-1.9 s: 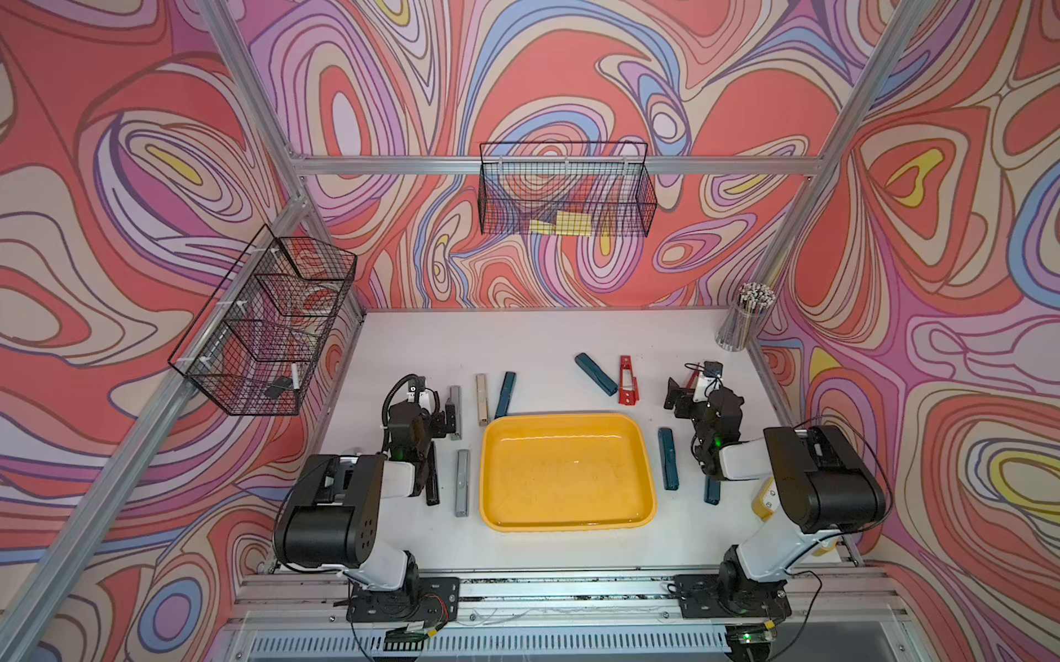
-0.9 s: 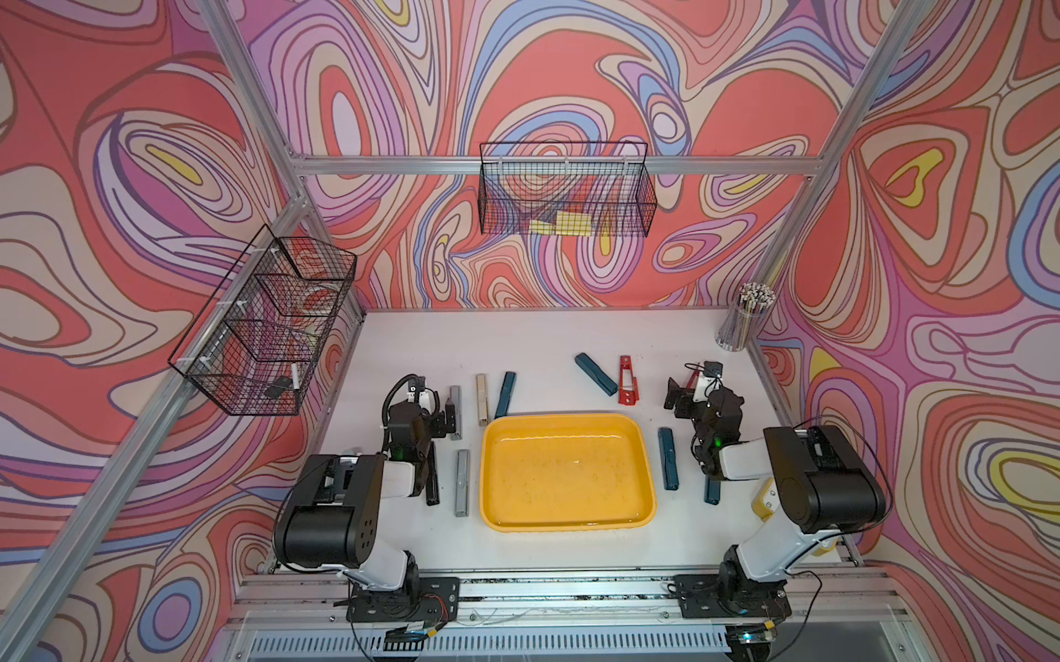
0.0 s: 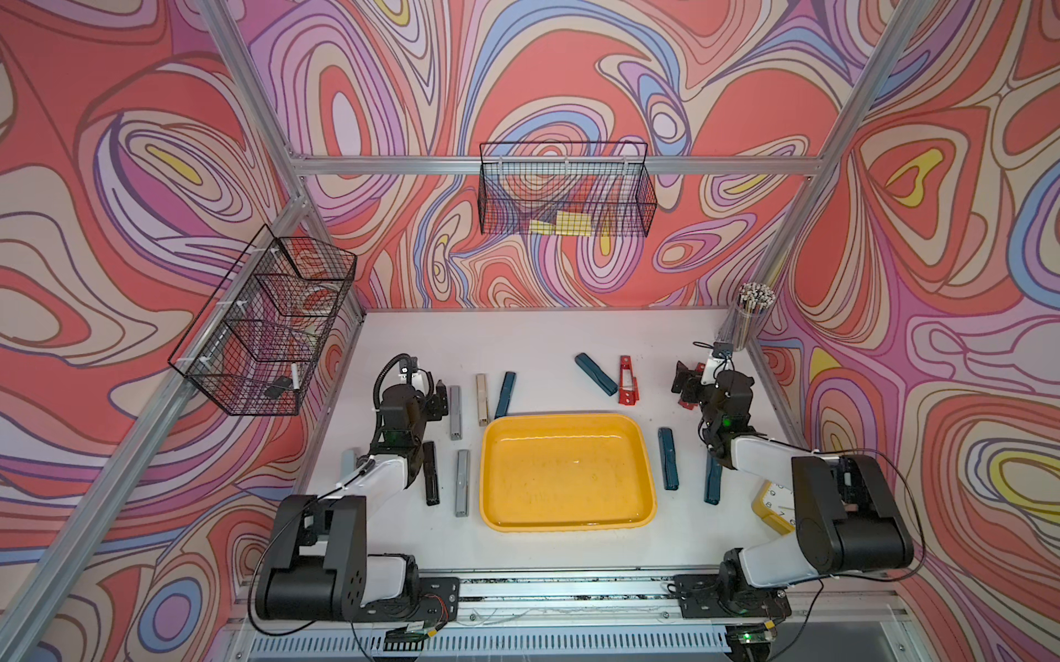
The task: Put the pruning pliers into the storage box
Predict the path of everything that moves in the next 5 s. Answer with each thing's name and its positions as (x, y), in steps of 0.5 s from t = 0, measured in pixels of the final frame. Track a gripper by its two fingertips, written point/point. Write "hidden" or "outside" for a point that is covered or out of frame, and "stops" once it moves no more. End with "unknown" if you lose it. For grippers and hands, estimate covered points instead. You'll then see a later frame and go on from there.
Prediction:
grey pruning pliers: (455, 412) (455, 412) (455, 412) (455, 412) (455, 412) (455, 412) (453, 408) (451, 402) (461, 408) (492, 425) (501, 449)
robot's left gripper: (406, 384)/(441, 382) (429, 387)/(456, 378) (446, 425)/(470, 417) (445, 420)/(467, 413) (447, 419)/(463, 414) (453, 414)/(460, 412) (446, 413)/(455, 410) (442, 401)/(453, 398) (453, 410)/(464, 408) (491, 426)/(502, 425) (503, 447)/(514, 447)
robot's right gripper: (679, 364)/(716, 368) (658, 364)/(691, 369) (632, 394)/(663, 397) (619, 412)/(649, 416) (617, 417)/(646, 421) (617, 423)/(647, 427) (618, 424)/(648, 428) (615, 422)/(646, 426) (613, 423)/(644, 427) (623, 438)/(652, 443) (628, 453)/(655, 458)

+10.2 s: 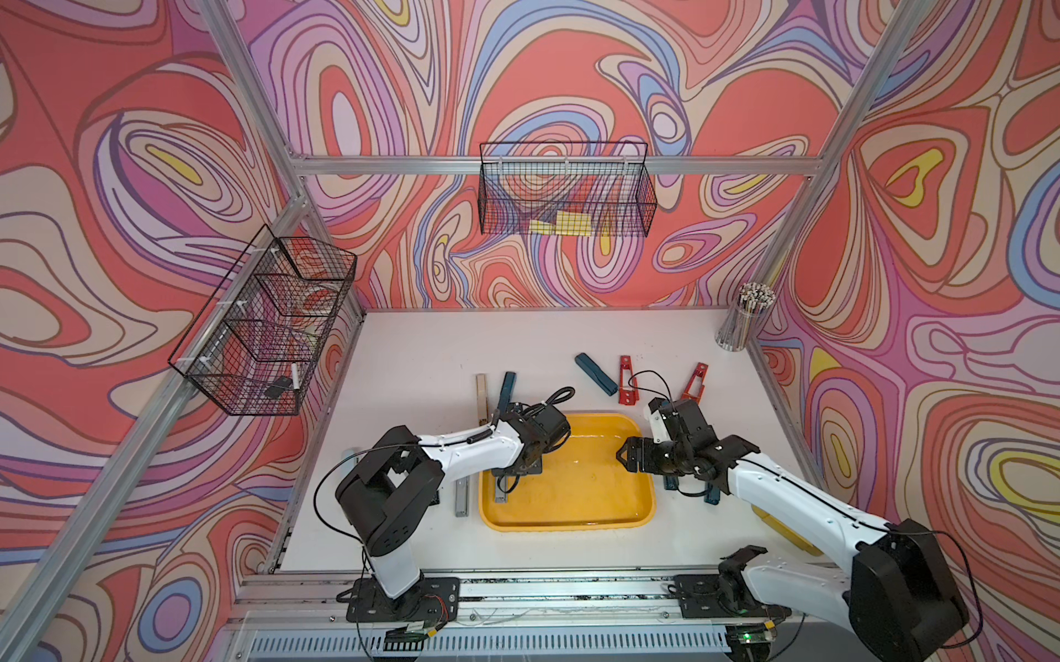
robot's left gripper: (512, 463)/(513, 463) (511, 461)/(512, 461) (507, 461)/(508, 461) (513, 461)/(517, 460) (508, 440)/(532, 439) (473, 447)/(504, 446) (450, 469)/(479, 464) (450, 477)/(475, 471) stops

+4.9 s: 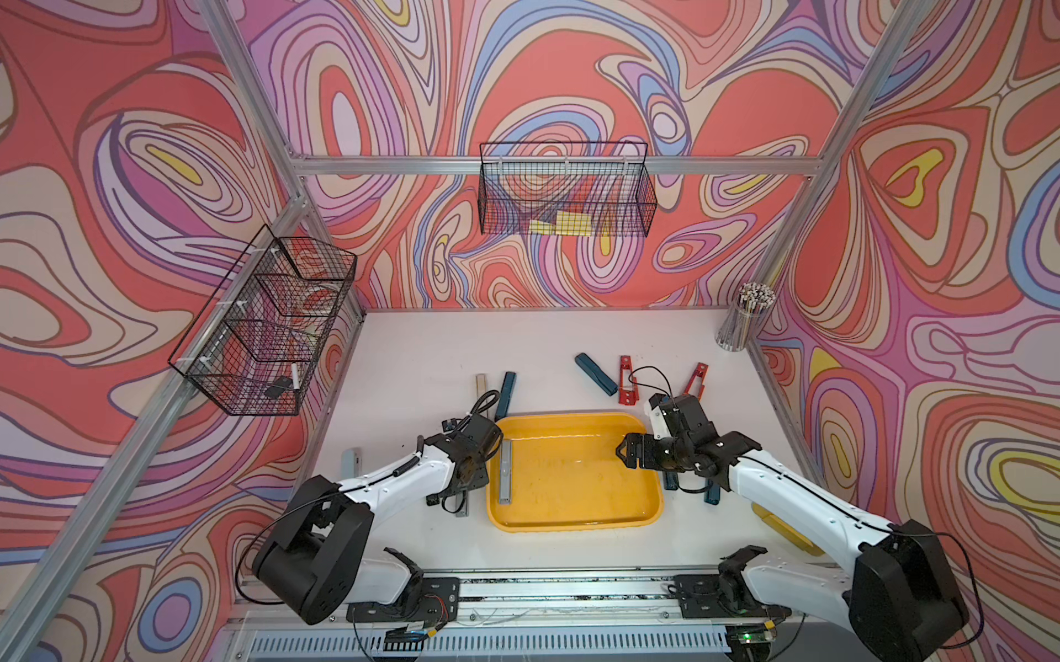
grey pruning pliers: (462, 482) (464, 483) (462, 483) (457, 476) (459, 465) (469, 458) (478, 450) (491, 442) (508, 436) (518, 439) (522, 441)
robot's left gripper: (454, 482)/(472, 476) (457, 480)/(469, 477) (450, 483)/(462, 480) (448, 479)/(461, 475) (441, 458)/(454, 454) (446, 447)/(459, 444) (471, 438)/(483, 434) (483, 437)/(495, 433) (507, 428)/(518, 425) (515, 431)/(526, 429) (520, 435)/(531, 433)
robot's right gripper: (617, 452)/(649, 455) (616, 451)/(649, 454) (617, 451)/(650, 455) (617, 451)/(650, 455) (614, 450)/(646, 455) (614, 451)/(646, 455) (619, 452)/(654, 456) (617, 433)/(655, 434) (621, 423)/(659, 425) stops

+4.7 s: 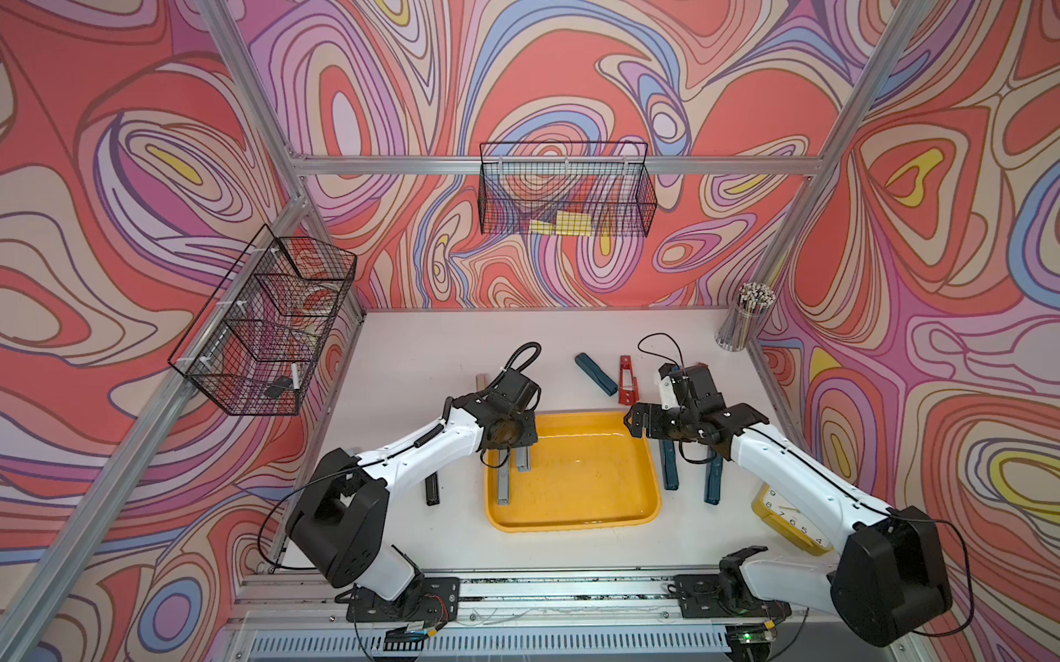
grey pruning pliers: (522, 440) (523, 442) (521, 448) (515, 459) (517, 466) stops
robot's left gripper: (518, 435)/(530, 433) (520, 435)/(532, 433) (518, 440)/(530, 438) (510, 455)/(522, 454) (511, 462)/(523, 462) (513, 463)/(524, 462) (514, 462)/(526, 462) (514, 460)/(529, 460) (517, 454)/(532, 454) (530, 453)/(531, 453) (532, 455)/(533, 455)

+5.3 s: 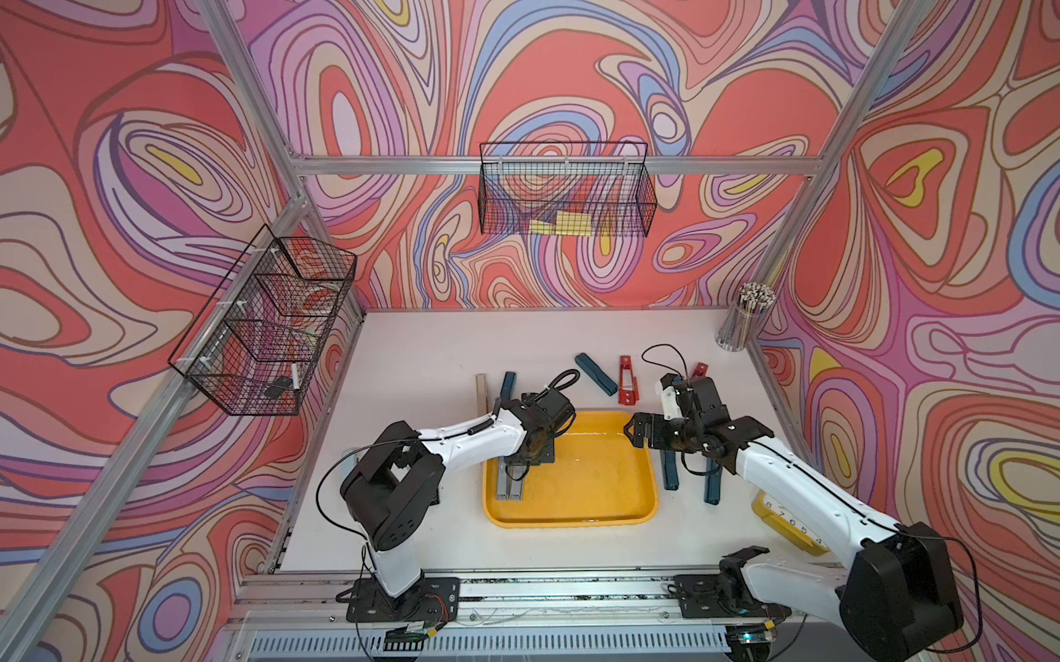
robot's left gripper: (530, 455)/(532, 455) (526, 453)/(528, 453) (527, 454)/(528, 454) (526, 457)/(527, 457) (527, 456)/(529, 456) (521, 444)/(535, 443) (489, 451)/(505, 450) (450, 462)/(468, 458) (432, 467)/(454, 459) (427, 461)/(451, 453) (417, 458)/(441, 450)

